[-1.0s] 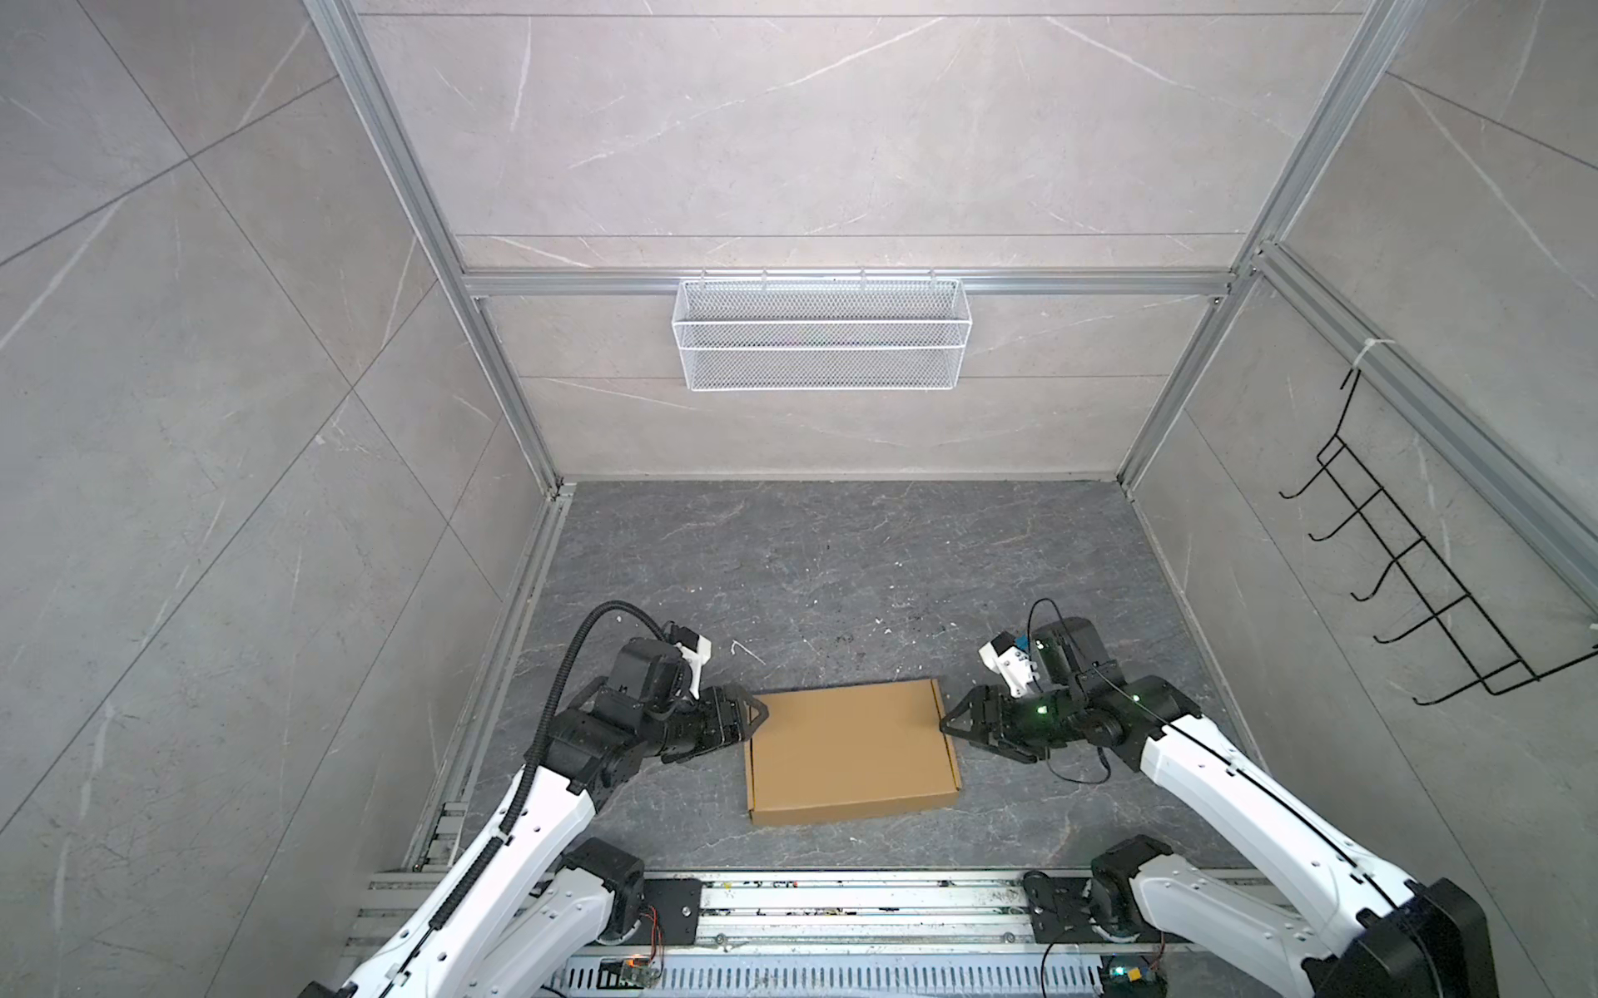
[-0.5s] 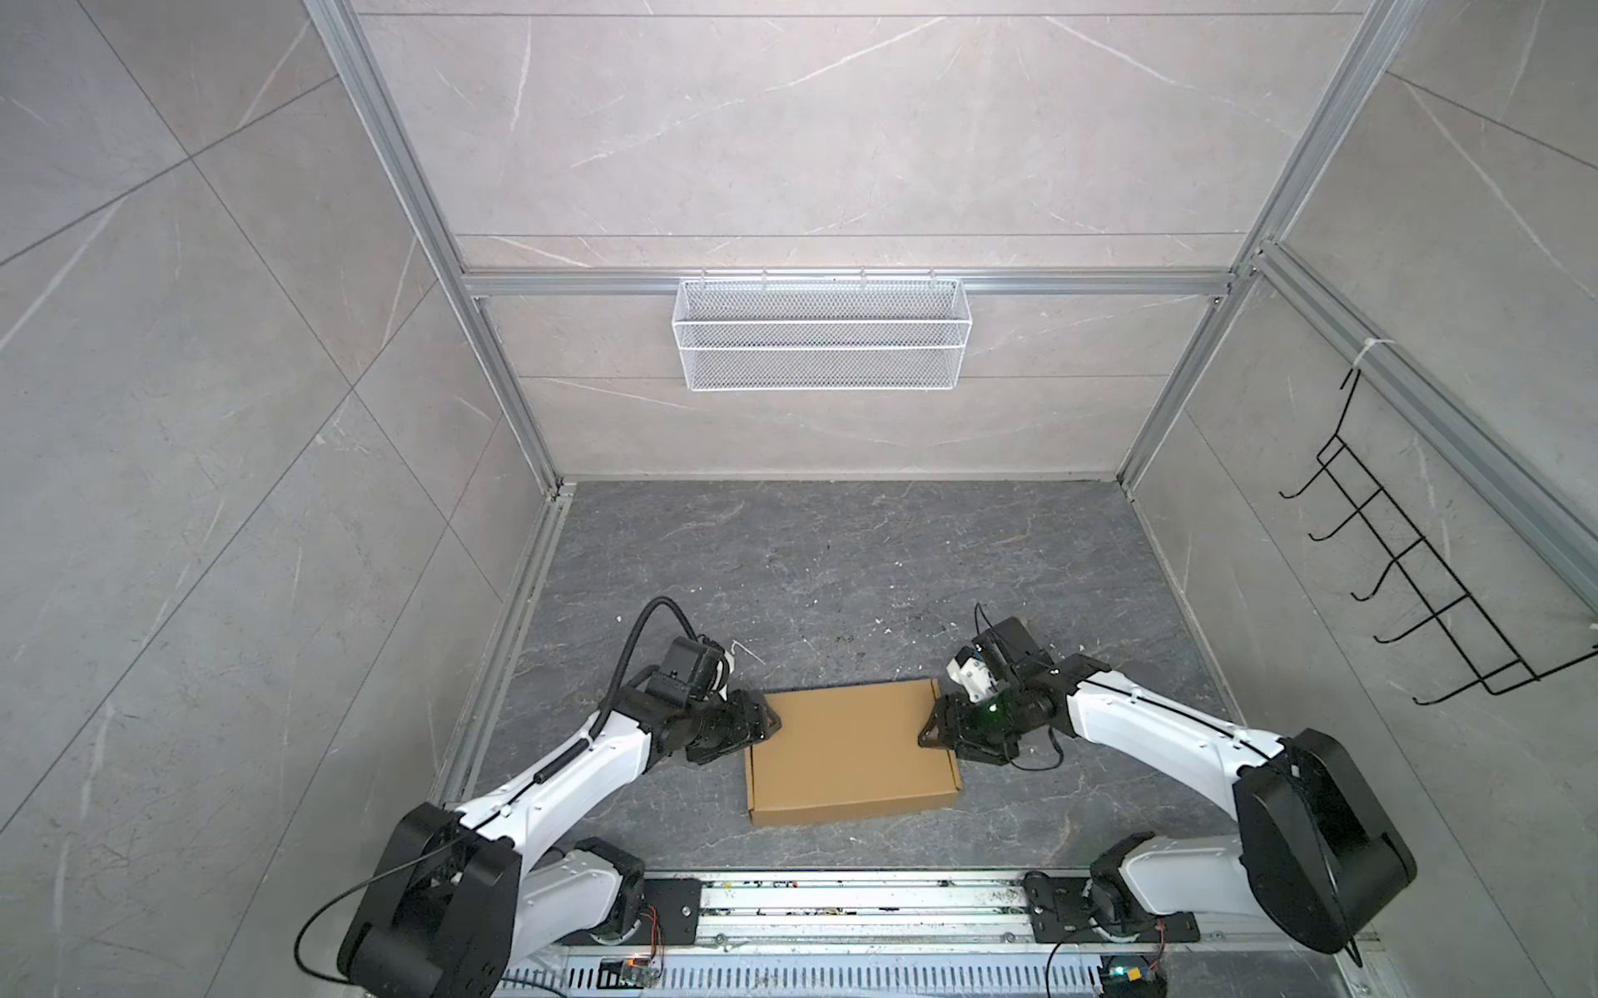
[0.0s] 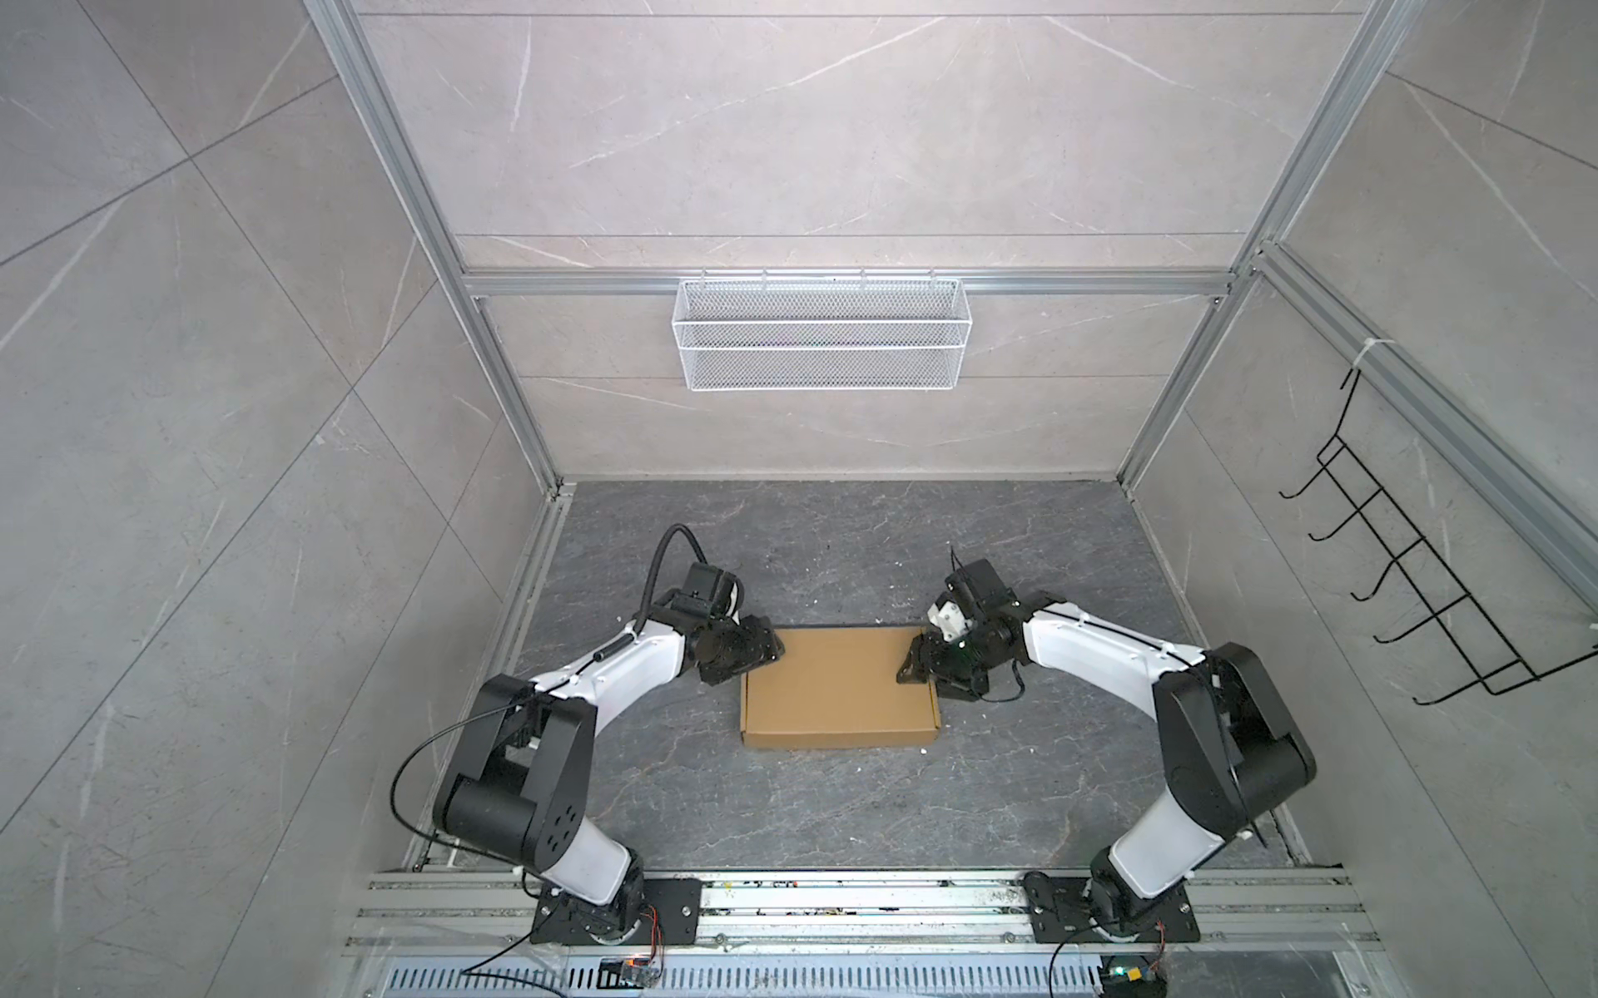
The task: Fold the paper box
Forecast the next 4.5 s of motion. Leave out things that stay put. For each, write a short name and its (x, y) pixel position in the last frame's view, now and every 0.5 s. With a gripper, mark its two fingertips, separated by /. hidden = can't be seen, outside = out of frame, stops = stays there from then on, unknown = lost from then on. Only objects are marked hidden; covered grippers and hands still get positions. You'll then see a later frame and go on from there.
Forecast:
brown cardboard box: (839, 686) (840, 654) (842, 631) stops
left gripper: (782, 654)/(782, 646) (777, 623)/(777, 616) (754, 594)/(754, 586) (712, 656)/(714, 646) (681, 651)/(680, 641) (664, 636)/(659, 624) stops
right gripper: (896, 679)/(899, 671) (902, 640)/(903, 632) (926, 591)/(926, 586) (1029, 624)/(1034, 609) (1011, 633)/(1018, 619) stops

